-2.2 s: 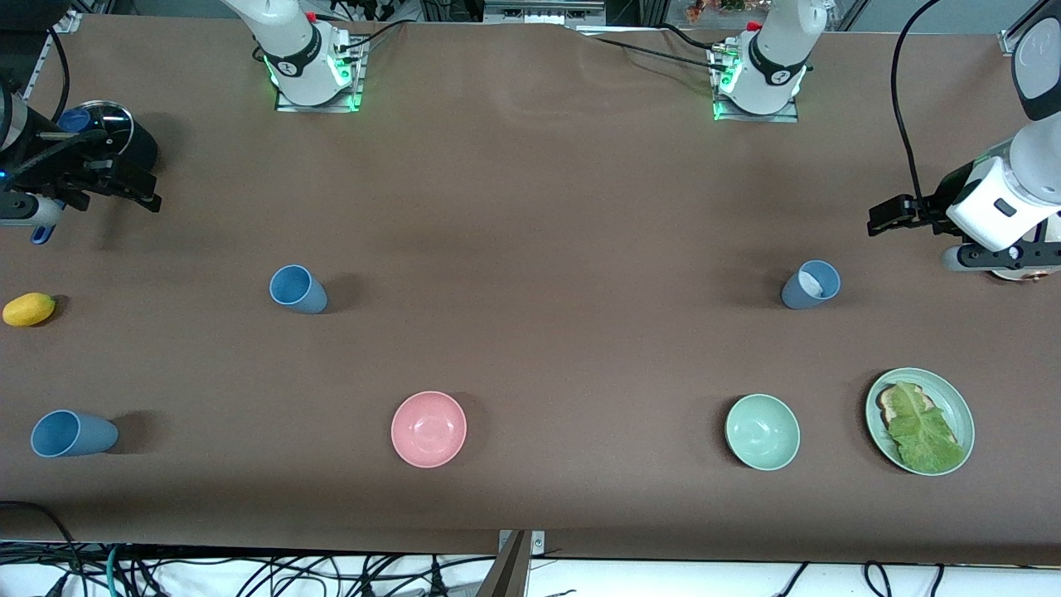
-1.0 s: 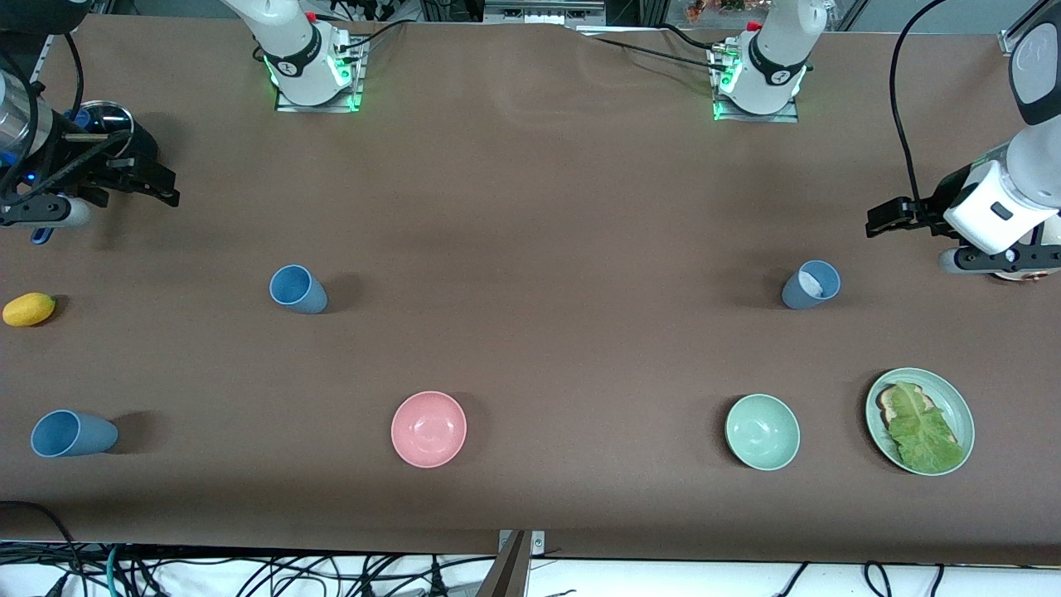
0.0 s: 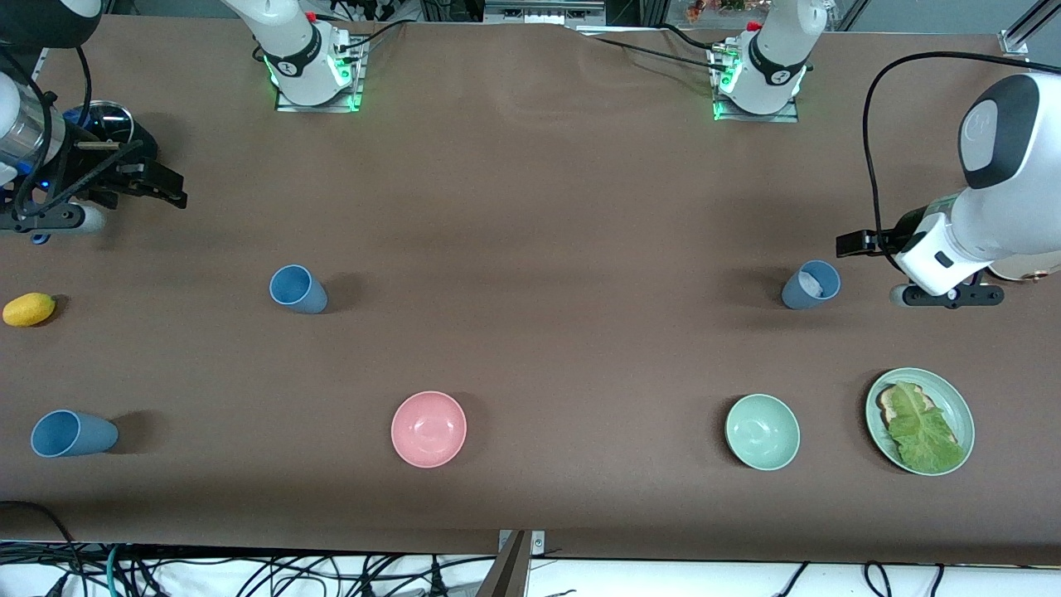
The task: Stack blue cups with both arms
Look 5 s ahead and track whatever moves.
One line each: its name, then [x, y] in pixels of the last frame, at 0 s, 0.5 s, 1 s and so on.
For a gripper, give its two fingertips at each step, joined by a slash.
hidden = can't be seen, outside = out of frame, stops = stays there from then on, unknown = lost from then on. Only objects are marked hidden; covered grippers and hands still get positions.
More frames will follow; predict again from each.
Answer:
blue cup with white inside: [811, 285] [811, 285] [811, 285] [811, 285] [810, 285] [808, 284] [806, 282] [802, 281] [746, 277] [655, 275] hidden
robot's left gripper: [840, 251]/[895, 250] [825, 254]/[878, 254] [795, 260]/[845, 260] [781, 258]/[828, 258] [773, 269]/[817, 268] [775, 271]/[801, 270] [785, 273]/[789, 273] [792, 278]/[792, 278] [731, 272]/[732, 272] [601, 268]/[602, 267] [561, 280]/[561, 280]
robot's right gripper: [118, 203]/[181, 203] [120, 203]/[183, 203] [140, 215]/[199, 214] [192, 244]/[245, 243] [227, 267]/[274, 266] [241, 277]/[286, 276] [252, 283]/[291, 283] [267, 284]/[283, 284] [275, 284]/[280, 284] [277, 284]/[280, 284] [263, 289]/[265, 289]

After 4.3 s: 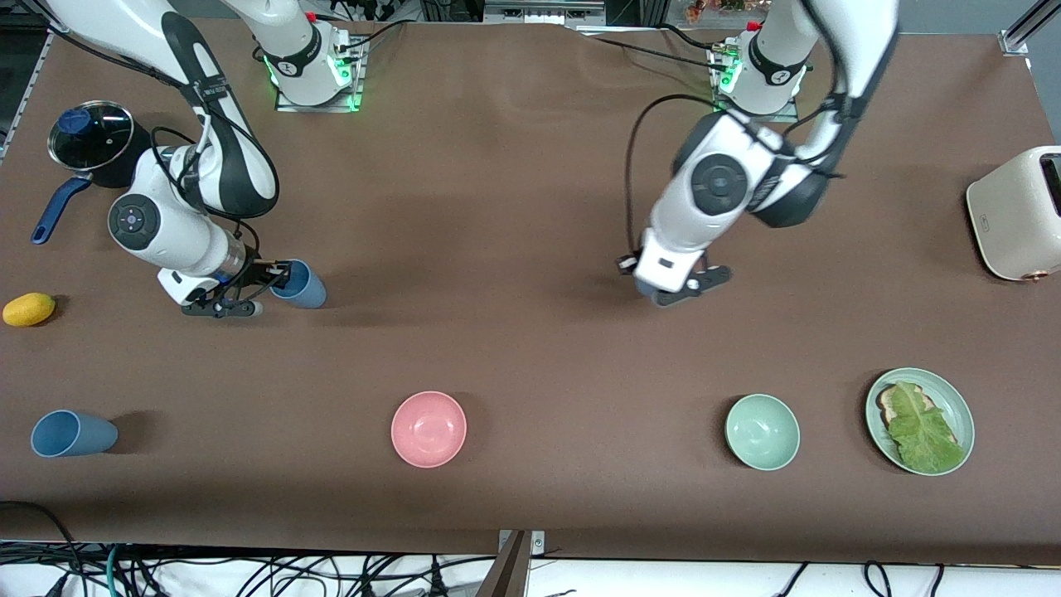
blue cup: [297, 284] [302, 288] [307, 292] [328, 292] [378, 282] [436, 268] [521, 242] [570, 243] [588, 251] [582, 267] [582, 269]
blue cup with white inside: [655, 275] hidden hidden hidden hidden [580, 282] stops
robot's left gripper: [639, 269]/[639, 269] [562, 276]/[563, 276] [562, 281]/[562, 281] [559, 289]/[569, 285] [552, 304]/[592, 286] [617, 317]/[663, 296] [754, 328]/[804, 312] [821, 332]/[870, 320] [849, 321]/[900, 314] [874, 312]/[928, 305] [901, 289]/[960, 284]
robot's right gripper: [277, 285]/[280, 285] [271, 286]/[274, 286] [261, 295]/[264, 295] [305, 298]/[308, 298] [343, 292]/[346, 293] [416, 261]/[419, 262] [507, 227]/[510, 229] [553, 233]/[555, 235] [569, 241]/[571, 242] [563, 255]/[566, 256] [560, 258]/[564, 260]

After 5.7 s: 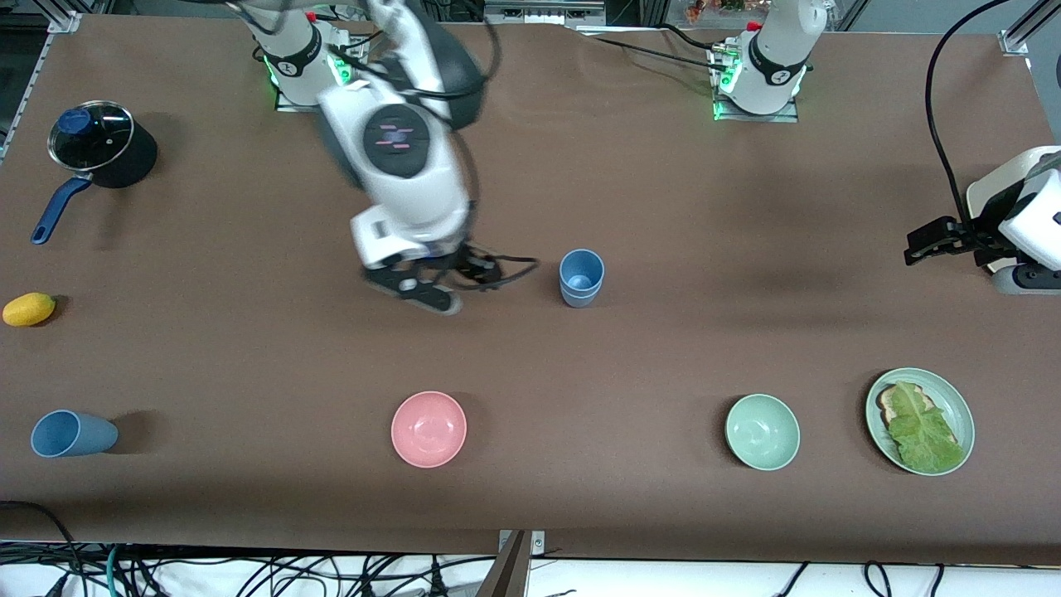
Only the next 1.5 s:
robot's right gripper: [434, 266]/[483, 286] [243, 270]/[304, 280] [120, 212]/[178, 223] [110, 205]/[171, 214]

